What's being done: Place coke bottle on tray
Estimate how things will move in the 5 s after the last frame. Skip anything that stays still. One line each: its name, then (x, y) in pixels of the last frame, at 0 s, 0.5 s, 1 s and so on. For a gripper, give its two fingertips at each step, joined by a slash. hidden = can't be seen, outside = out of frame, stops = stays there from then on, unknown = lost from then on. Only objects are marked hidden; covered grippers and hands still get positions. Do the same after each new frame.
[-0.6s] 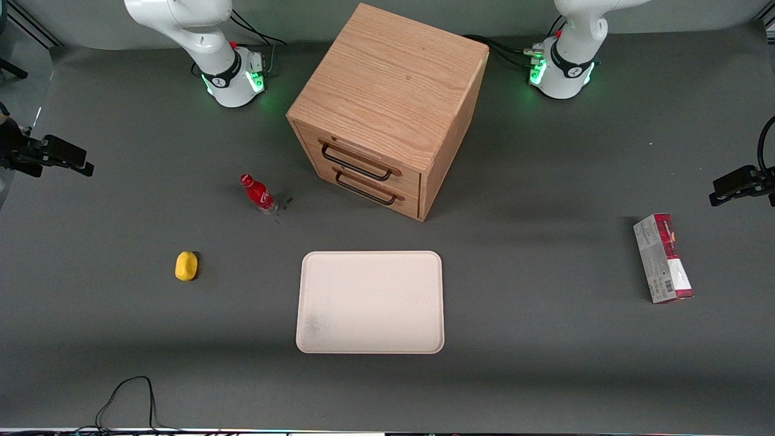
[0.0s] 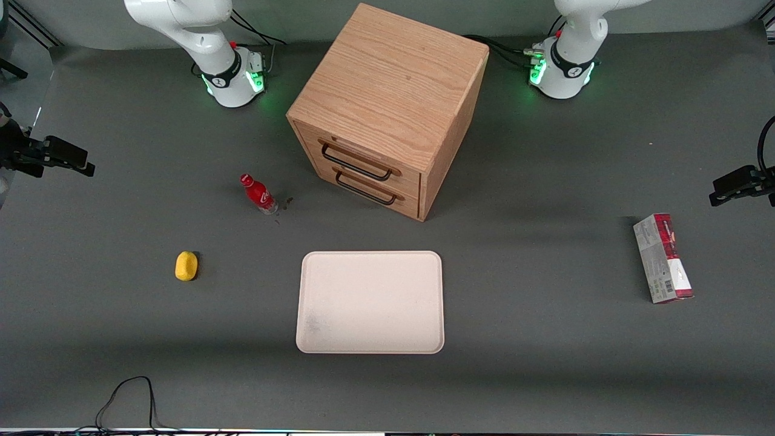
red coke bottle: (259, 195) (259, 195) (259, 195) (259, 195) (259, 195) (259, 195) (259, 195) (259, 195) (254, 193) (230, 175) (226, 180)
gripper: (45, 173)/(92, 172) (92, 148)/(138, 148) (171, 133)/(212, 132) (187, 152)/(226, 151) (216, 177)/(250, 176) (232, 183)/(265, 182) (233, 184)/(265, 183) (245, 185)/(257, 185) (244, 185)/(255, 185) (208, 164)/(222, 164) (179, 144)/(194, 143)

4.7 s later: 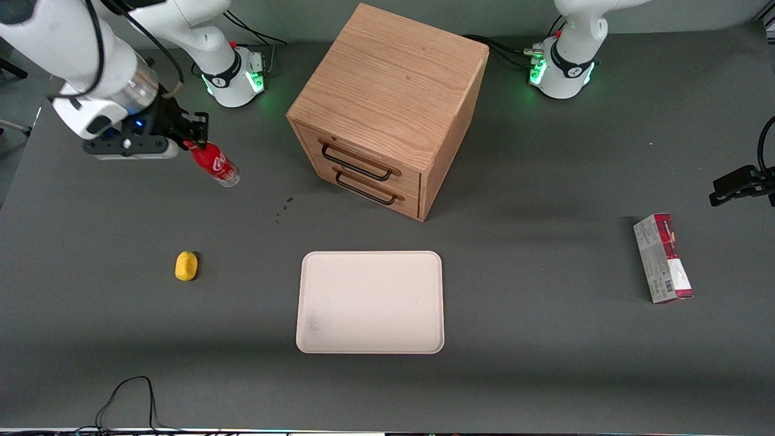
red coke bottle: (213, 161) (236, 197) (260, 232) (283, 268) (302, 296) (311, 312) stops
gripper: (189, 146)/(203, 146) (180, 162)/(196, 162) (226, 240)/(242, 240) (261, 257)/(277, 255) (282, 288)/(296, 287) (295, 306)/(308, 305) (296, 309)/(309, 308) (283, 310)/(318, 308) (252, 274)/(294, 271) (185, 227)/(232, 228) (91, 201)/(138, 200)

